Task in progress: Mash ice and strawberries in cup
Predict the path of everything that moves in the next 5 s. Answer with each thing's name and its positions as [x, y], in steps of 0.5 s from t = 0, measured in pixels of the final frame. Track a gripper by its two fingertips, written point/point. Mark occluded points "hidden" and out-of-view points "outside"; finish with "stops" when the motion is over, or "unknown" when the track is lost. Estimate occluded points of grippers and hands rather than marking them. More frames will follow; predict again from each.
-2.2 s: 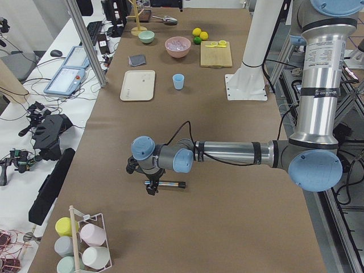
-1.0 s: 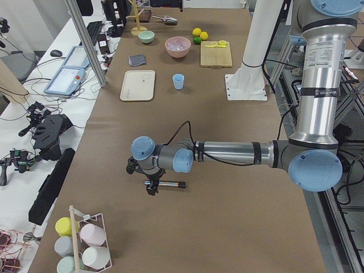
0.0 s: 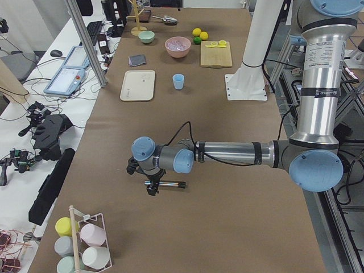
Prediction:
robot's right gripper: [180, 12]/[179, 6] [177, 14]/[175, 9] [178, 19]/[175, 15] [178, 26]/[174, 23] [179, 34]/[174, 31] [180, 40]/[174, 37] [179, 43]/[173, 40] [179, 45]/[173, 42] [179, 45]/[173, 42] [179, 48]/[172, 45] [178, 47]/[170, 44]

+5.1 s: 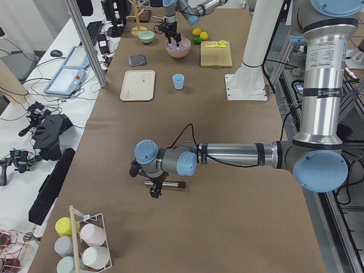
clear ice cube: [177, 47] [177, 47] [177, 47] [177, 47] [178, 48] [178, 48] [178, 48] [177, 47] [176, 46] [173, 52] [170, 58]
robot's right gripper: [178, 47]/[170, 44] [178, 48]/[171, 46] [178, 49]/[172, 46] [179, 49]/[173, 47] [181, 50]/[175, 48] [181, 51]/[175, 49] [180, 51]/[176, 49] [179, 51]/[176, 50] [177, 47]/[174, 46] [175, 50]/[173, 49] [172, 59]/[169, 58]

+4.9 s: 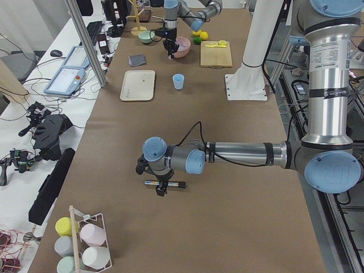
clear ice cube: [170, 57] [172, 65] hidden hidden hidden hidden hidden hidden hidden hidden hidden
robot's right gripper: [173, 58]/[170, 57] [172, 68]/[170, 67] [178, 75]/[175, 73] [179, 77]/[176, 75] [180, 77]/[172, 71] [174, 68]/[168, 63] [169, 55]/[163, 50] [169, 46]/[164, 41] [172, 44]/[168, 38] [175, 49]/[171, 42] [176, 49]/[172, 43]

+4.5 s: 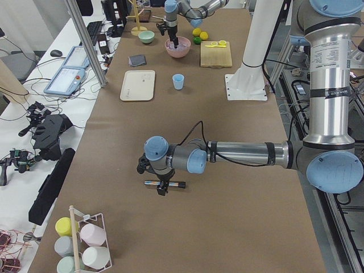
clear ice cube: [175, 47] [175, 47] [175, 47] [175, 48] [176, 48] [175, 48] [174, 46] [174, 47] [173, 49] [173, 54] [173, 62]
robot's right gripper: [175, 49]/[171, 42] [176, 49]/[172, 43] [175, 48]/[172, 44] [175, 48]/[173, 44] [176, 50]/[174, 47] [176, 50]/[174, 47] [175, 49]/[174, 47] [174, 46]/[172, 44] [174, 49]/[172, 48] [175, 55]/[174, 54] [175, 62]/[173, 61]

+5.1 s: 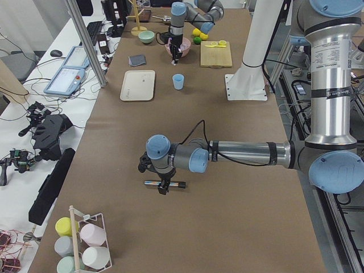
clear ice cube: [173, 63] [175, 67] [176, 71] [176, 74] hidden hidden hidden hidden hidden hidden hidden
robot's right gripper: [175, 63]/[173, 62] [176, 69]/[174, 67] [176, 74]/[174, 72] [176, 75]/[174, 73] [174, 70]/[172, 68] [172, 57]/[170, 55] [174, 48]/[173, 46] [177, 45]/[176, 42] [180, 47]/[179, 43] [183, 49]/[182, 45] [185, 51]/[184, 47]

